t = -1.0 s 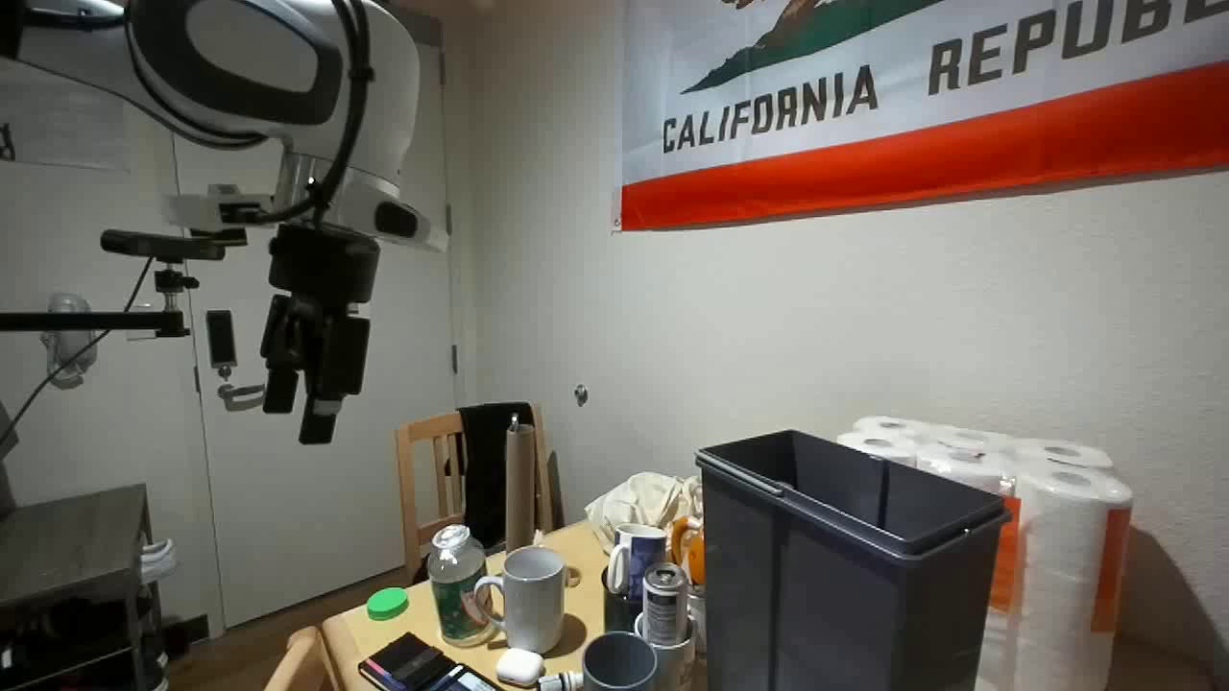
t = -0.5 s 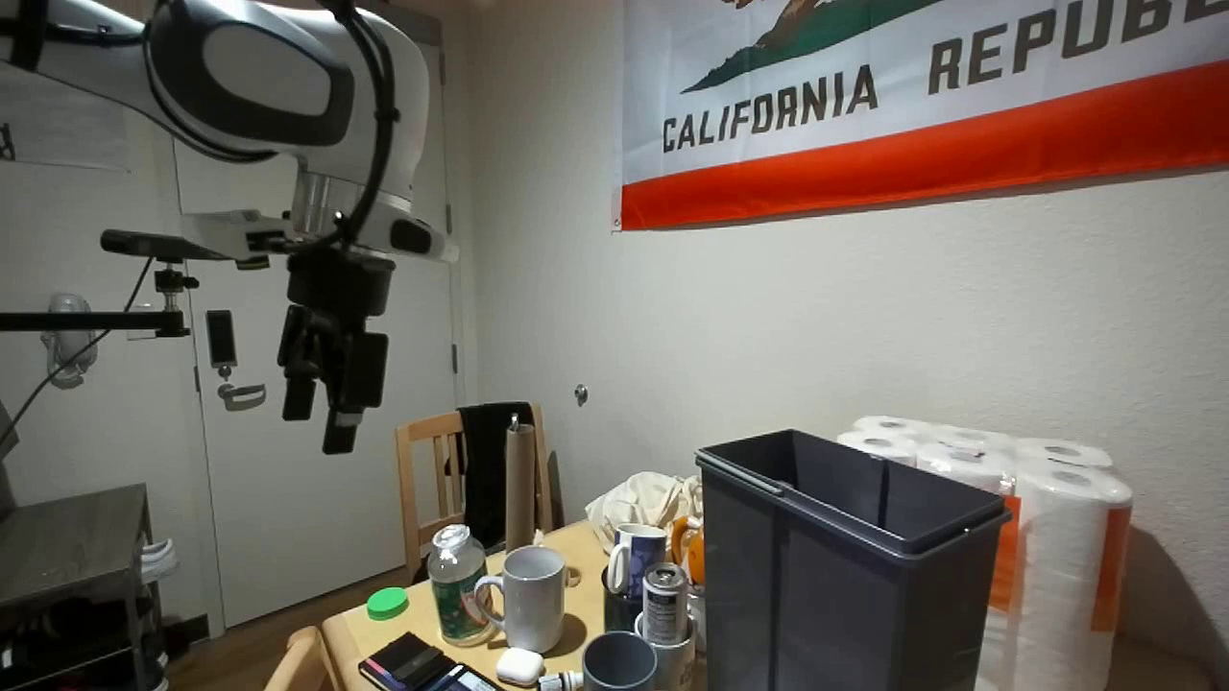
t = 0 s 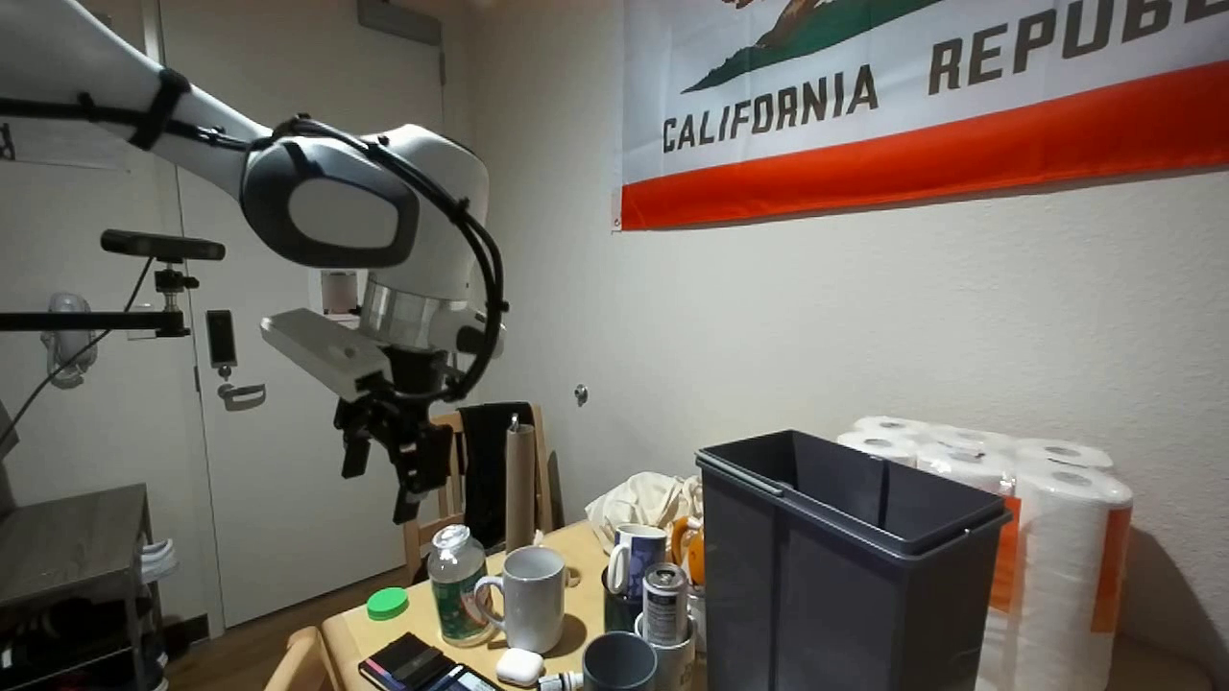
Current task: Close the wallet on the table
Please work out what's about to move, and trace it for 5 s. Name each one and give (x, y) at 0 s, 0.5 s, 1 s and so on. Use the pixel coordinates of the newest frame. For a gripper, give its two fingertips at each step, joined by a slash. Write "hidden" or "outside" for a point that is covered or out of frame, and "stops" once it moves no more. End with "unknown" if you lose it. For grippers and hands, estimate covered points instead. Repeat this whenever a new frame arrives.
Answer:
gripper: (406, 516)/(357, 476) (408, 593)/(355, 546) (406, 598)/(353, 550) (442, 675)/(390, 618) outside/(428, 669) outside outside outside/(462, 676) outside/(428, 669) outside/(417, 687) outside

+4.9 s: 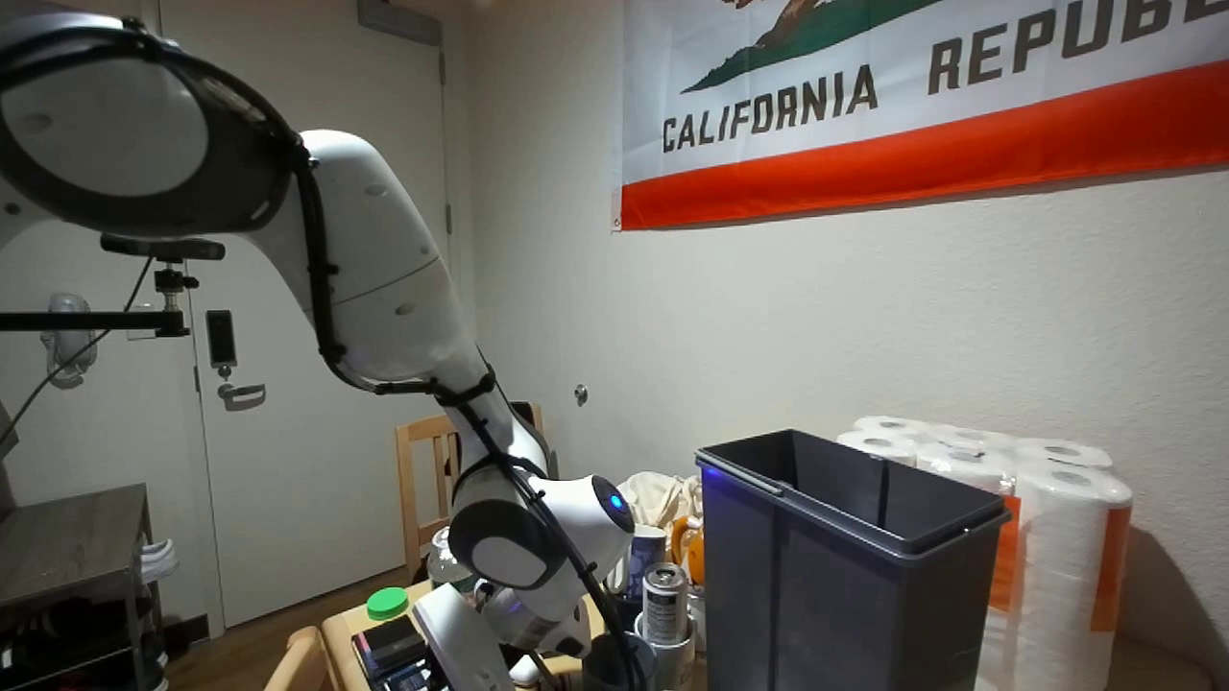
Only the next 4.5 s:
black wallet: (409, 672) (421, 673) (433, 674) (443, 675) (432, 663) (423, 658) stops
gripper: outside outside (462, 659)/(461, 658) (471, 638)/(471, 637) (435, 611)/(435, 611) (402, 599)/(401, 598) (397, 633)/(375, 613) (412, 642)/(365, 599) (424, 616)/(374, 575) (445, 551)/(392, 517)

